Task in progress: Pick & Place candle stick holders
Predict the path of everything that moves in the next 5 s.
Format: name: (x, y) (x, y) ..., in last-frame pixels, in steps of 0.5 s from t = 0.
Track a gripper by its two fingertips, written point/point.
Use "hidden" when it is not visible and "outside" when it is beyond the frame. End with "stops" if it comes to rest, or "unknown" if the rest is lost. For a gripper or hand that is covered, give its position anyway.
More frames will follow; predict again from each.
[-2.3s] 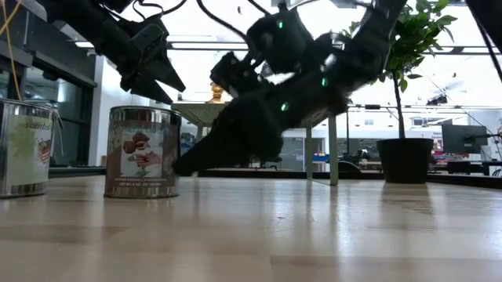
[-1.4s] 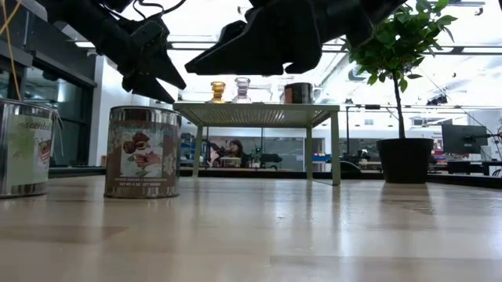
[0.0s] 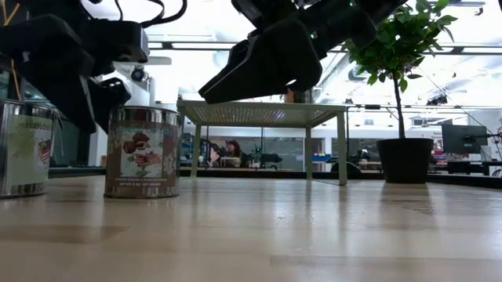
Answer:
brown-label candle tin: (143, 152) (152, 151) (170, 151) (179, 151) (163, 151) (147, 150) (129, 149) (128, 148) (149, 145) (217, 135) (275, 47)
robot's left gripper: (121, 142)/(93, 133) (128, 128)/(95, 98) (144, 147)/(114, 125) (155, 148)/(127, 129) (162, 143)/(136, 121) (165, 141)/(142, 120) (166, 140)/(141, 119) (165, 141)/(139, 120) (165, 114)/(143, 91) (161, 70)/(145, 45) (158, 55)/(155, 35)
robot's right gripper: (206, 97)/(201, 93) (208, 99)/(203, 95) (230, 130)/(223, 129) (225, 154)/(226, 154) (181, 166)/(193, 163) (146, 139)/(169, 150) (87, 162)/(127, 163) (89, 167)/(127, 166) (109, 173)/(141, 169) (192, 154)/(211, 150) (250, 58)/(273, 70)

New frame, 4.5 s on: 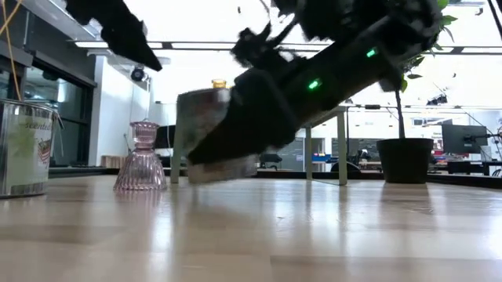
brown-label candle tin: (217, 135) (275, 47) (287, 56) (295, 77) (299, 85) (300, 87) (295, 86) (287, 85) (280, 84) (276, 84) (272, 88)
robot's left gripper: (161, 70)/(145, 45) (158, 55)/(155, 35) (161, 54)/(161, 35) (162, 66)/(161, 53) stops
robot's right gripper: (192, 154)/(211, 150) (250, 58)/(273, 70) (266, 63)/(291, 70) (276, 91)/(301, 95) (283, 102)/(307, 104) (286, 107)/(310, 108) (275, 100)/(298, 106) (268, 98)/(289, 105) (260, 95)/(281, 102) (259, 91)/(281, 96) (255, 103)/(278, 107)

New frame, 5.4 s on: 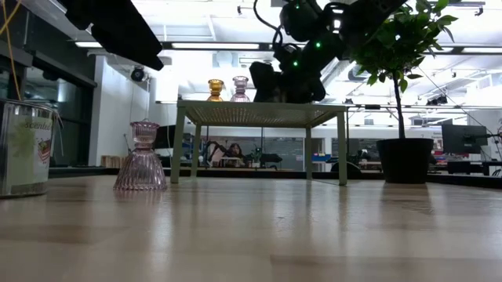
robot's left gripper: (162, 67)/(159, 52) (162, 67)/(160, 52) (161, 68)/(159, 53) (161, 68)/(159, 53) (161, 68)/(159, 53) (161, 68)/(159, 53) (161, 68)/(159, 53) (160, 68)/(158, 54) (157, 72)/(153, 53) (128, 84)/(84, 45) (20, 115)/outside
robot's right gripper: (256, 103)/(280, 107) (254, 103)/(279, 108) (258, 97)/(284, 101) (259, 94)/(284, 98) (259, 93)/(284, 97) (260, 92)/(285, 96) (262, 79)/(288, 85) (281, 79)/(306, 84) (293, 60)/(316, 67) (305, 31)/(321, 46) (324, 30)/(335, 49)

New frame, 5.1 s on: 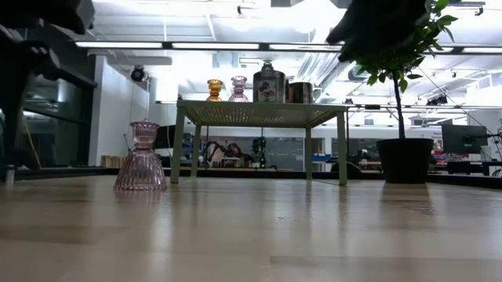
robot's left gripper: (10, 114)/outside outside outside outside outside outside outside outside outside outside outside
robot's right gripper: (328, 43)/(339, 60) (330, 55)/(340, 73) (330, 55)/(340, 73) (330, 56)/(340, 73) (331, 57)/(340, 73) (331, 57)/(340, 73) (330, 56)/(339, 72) (328, 52)/(337, 70) stops

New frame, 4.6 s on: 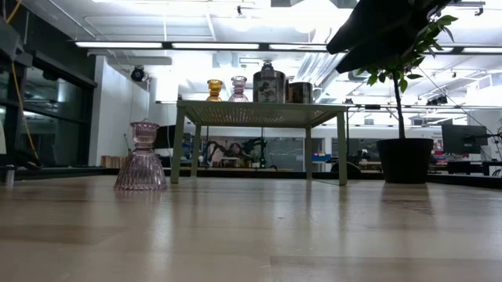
green-label candle tin: hidden hidden hidden (21, 105) (56, 67) (134, 49) (164, 37) (172, 32) (168, 34) (164, 36) (172, 40)
robot's left gripper: outside outside outside (38, 132)/outside (99, 93)/(31, 49) (166, 68)/(117, 38) (193, 58)/(158, 29) (203, 51)/(169, 20) (198, 56)/(163, 28) stops
robot's right gripper: (329, 52)/(338, 71) (329, 52)/(338, 71) (325, 71)/(334, 85) (266, 61)/(271, 92) (202, 64)/(219, 101) (178, 34)/(203, 72) (173, 35)/(199, 70) (111, 46)/(149, 78) (102, 53)/(146, 82) (105, 51)/(145, 80) (111, 58)/(151, 85)

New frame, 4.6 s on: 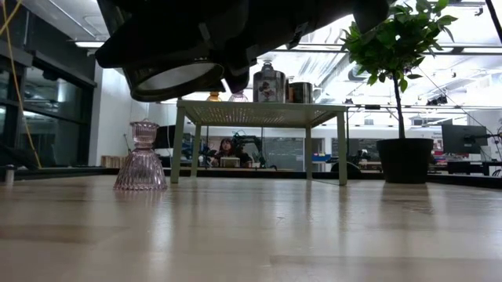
green-label candle tin: (163, 37) (174, 41) (185, 45) (222, 43) (296, 31) (346, 37) (344, 52) (332, 64) (323, 74) (320, 78) (321, 79)
robot's left gripper: (197, 56)/(162, 27) (194, 58)/(156, 26) (182, 37)/outside (156, 39)/outside (144, 55)/(113, 29) (149, 81)/(123, 68) (157, 95)/(139, 90) (163, 92)/(140, 94) (186, 79)/(160, 87) (209, 88)/(180, 76) (208, 80)/(186, 66)
robot's right gripper: (105, 51)/(145, 80) (114, 57)/(154, 84) (145, 48)/(179, 72) (175, 82)/(205, 90) (272, 67)/(297, 62) (327, 48)/(353, 52) (314, 65)/(335, 69) (301, 68)/(314, 77) (297, 83)/(309, 90) (296, 86)/(307, 93) (296, 87)/(307, 95)

